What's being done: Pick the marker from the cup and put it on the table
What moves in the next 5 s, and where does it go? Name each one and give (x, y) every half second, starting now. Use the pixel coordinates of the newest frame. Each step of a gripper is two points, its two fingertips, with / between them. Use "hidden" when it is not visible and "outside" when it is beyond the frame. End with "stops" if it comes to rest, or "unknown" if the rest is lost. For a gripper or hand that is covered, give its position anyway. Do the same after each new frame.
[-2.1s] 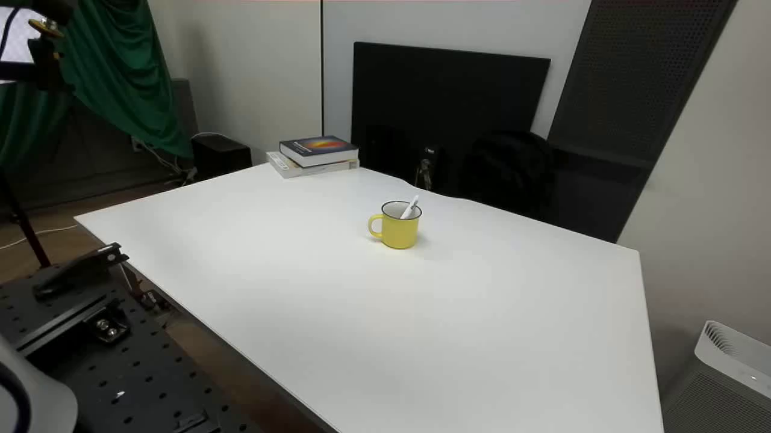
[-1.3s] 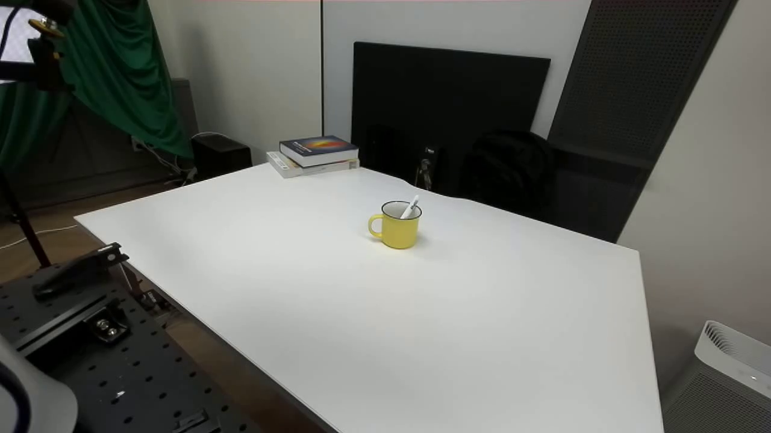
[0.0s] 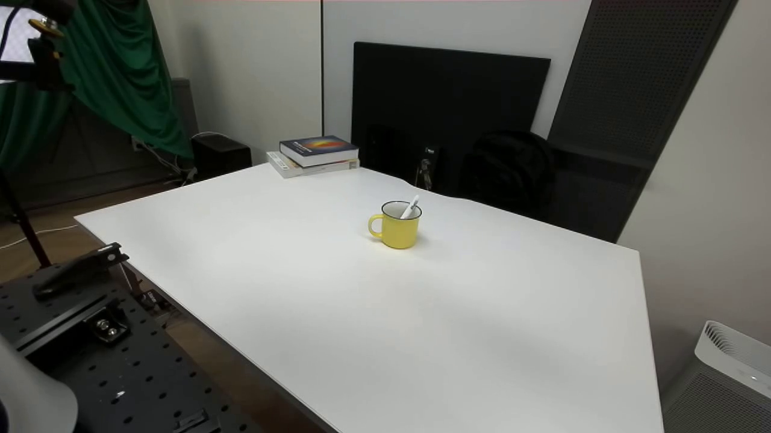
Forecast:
gripper: outside outside outside outside (537, 5)/(466, 16) (517, 89)/(454, 89) (471, 148)/(417, 140) (433, 189)/(386, 176) (427, 194)/(380, 181) (435, 190)/(387, 178) (461, 176)/(414, 167)

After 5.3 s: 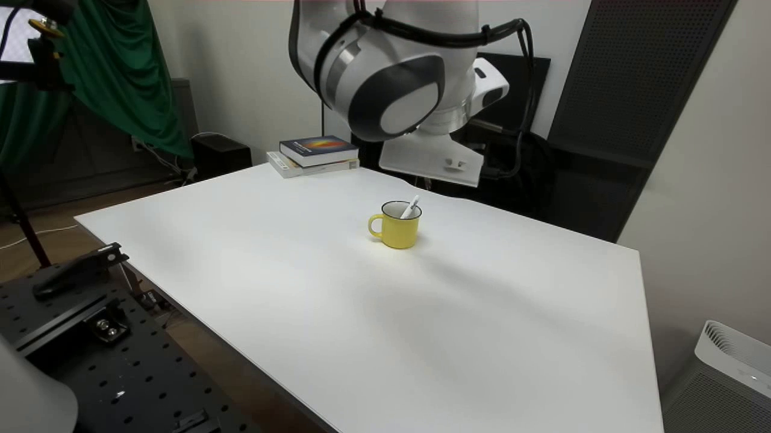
white marker with blue cap: (402, 216) (402, 216) (402, 216) (402, 216) (402, 216) (401, 217) (404, 217) (410, 209) (423, 191) (426, 189) (415, 207)
gripper: (468, 179)/(423, 171) (462, 183)/(423, 174) (448, 189)/(413, 178) (443, 199)/(411, 184) (430, 204)/(400, 189) (418, 206)/(396, 195) (416, 206)/(409, 202) (423, 196)/(421, 195) (433, 177)/(431, 176) (436, 168)/(433, 167) (436, 191)/(433, 189)

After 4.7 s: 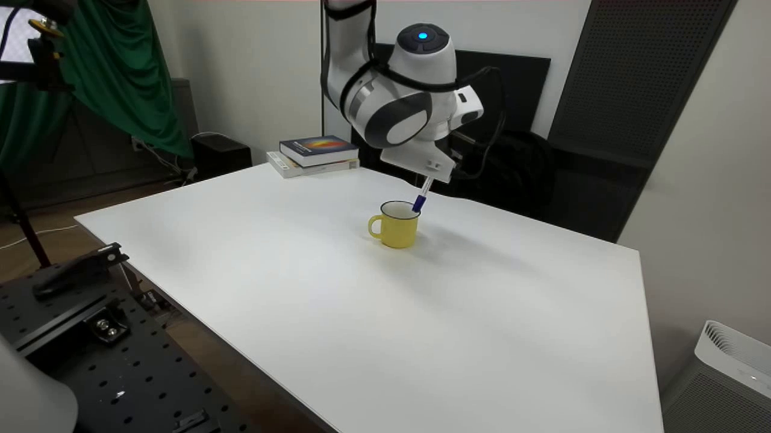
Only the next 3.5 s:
white marker with blue cap: (426, 188) (409, 216) (402, 245) (402, 272) (406, 295) (407, 313) stops
gripper: (439, 173)/(436, 172) (427, 201)/(424, 200) (412, 240)/(409, 238) (420, 260)/(417, 259) (424, 289)/(421, 288) (430, 303)/(421, 297) (445, 282)/(416, 266) (453, 227)/(414, 213)

